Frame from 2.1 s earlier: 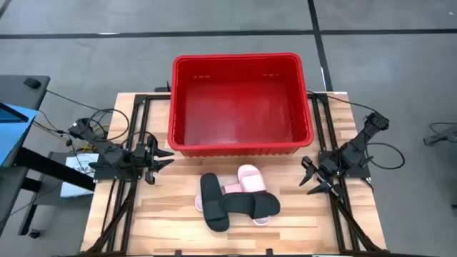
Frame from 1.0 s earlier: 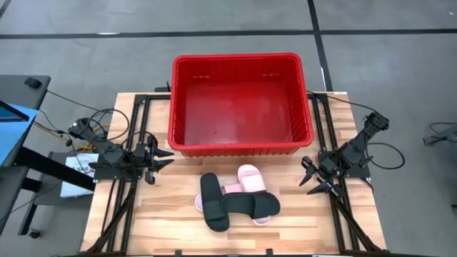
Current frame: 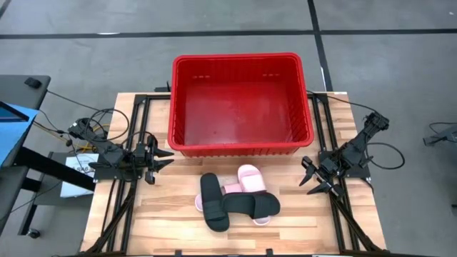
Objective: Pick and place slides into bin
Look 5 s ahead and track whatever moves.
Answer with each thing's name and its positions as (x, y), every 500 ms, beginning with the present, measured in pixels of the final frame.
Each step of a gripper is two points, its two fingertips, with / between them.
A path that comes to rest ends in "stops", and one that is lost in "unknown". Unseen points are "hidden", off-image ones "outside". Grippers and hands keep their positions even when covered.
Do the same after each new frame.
robot's left gripper: (174, 155)/(174, 160) (174, 155)/(174, 160) (174, 155)/(174, 160) (174, 153)/(174, 158) (174, 156)/(174, 161) (170, 172)/(168, 178) (184, 186)/(183, 192) (198, 208)/(196, 219) (214, 227)/(212, 239) (218, 231)/(216, 242) (219, 227)/(217, 238)

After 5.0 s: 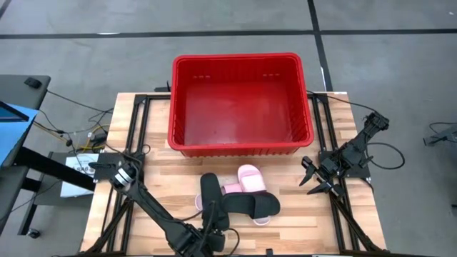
black slide sandal: (214, 202) (214, 202) (213, 203) (210, 203) (200, 207) (200, 216) (205, 203) (200, 174) (199, 137) (199, 99) (200, 87)
robot's left gripper: (219, 227)/(217, 238) (217, 221)/(217, 232) (215, 230)/(215, 231) (211, 231)/(211, 231) (200, 230)/(200, 230) (200, 238)/(200, 238) (202, 226)/(202, 226) (194, 199)/(194, 199) (194, 148)/(194, 148) (195, 110)/(195, 110) (199, 94)/(199, 94)

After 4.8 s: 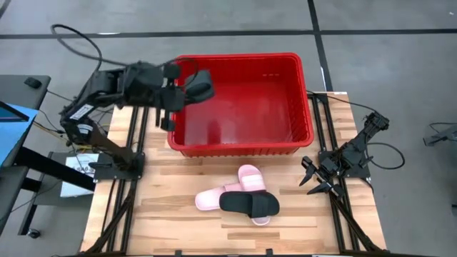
black slide sandal: (199, 87) (201, 89) (204, 98) (201, 97) (199, 97) (199, 99) (199, 103) (201, 105) (200, 107) (200, 114) (200, 121)
robot's left gripper: (196, 99)/(196, 99) (200, 101)/(200, 101) (199, 106)/(199, 106) (196, 104)/(196, 104) (195, 105)/(195, 105) (194, 105)/(194, 105) (194, 104)/(194, 105) (194, 105)/(194, 106) (194, 108)/(193, 109) (194, 107)/(194, 108) (193, 100)/(193, 101)

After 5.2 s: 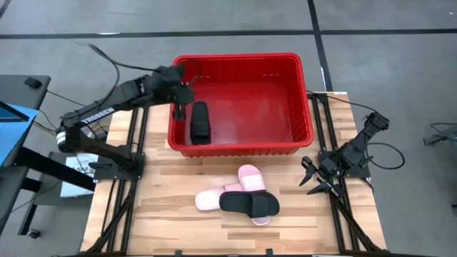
robot's left gripper: (195, 90)/(195, 91) (189, 102)/(189, 104) (191, 144)/(192, 145) (203, 178)/(203, 179) (208, 186)/(207, 187) (207, 188)/(207, 189) (211, 178)/(211, 179) (219, 191)/(221, 194) (220, 197)/(224, 200) (223, 202)/(227, 204) (224, 200)/(228, 202)

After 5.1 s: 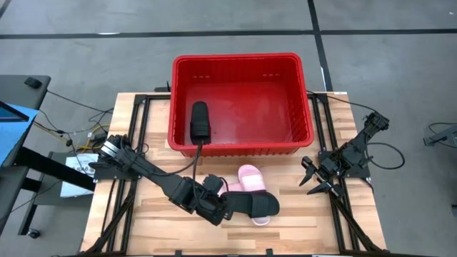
black slide sandal: (250, 203) (250, 203) (250, 203) (250, 203) (250, 203) (250, 203) (250, 205) (251, 206) (254, 206) (255, 203) (245, 193)
robot's left gripper: (221, 199)/(226, 202) (220, 196)/(229, 202) (220, 197)/(229, 203) (220, 197)/(228, 203) (218, 194)/(227, 199) (222, 194)/(230, 201) (221, 195)/(230, 201) (224, 200)/(228, 203) (229, 202)/(230, 203) (230, 197)/(231, 198) (214, 183)/(215, 184)

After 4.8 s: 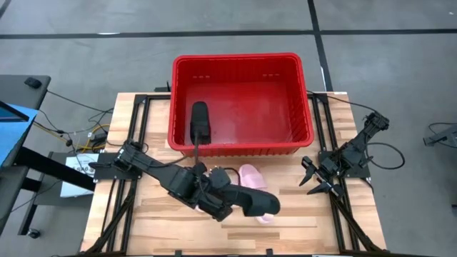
black slide sandal: (249, 199) (239, 183) (221, 132) (208, 91) (212, 90) (216, 106) (215, 113) (215, 120) (216, 124) stops
robot's left gripper: (220, 189)/(221, 190) (209, 166)/(209, 167) (192, 118)/(192, 119) (180, 74)/(181, 75) (193, 70)/(193, 71) (201, 85)/(201, 87) (201, 91)/(201, 93) (207, 99)/(207, 100) (209, 102)/(208, 103) stops

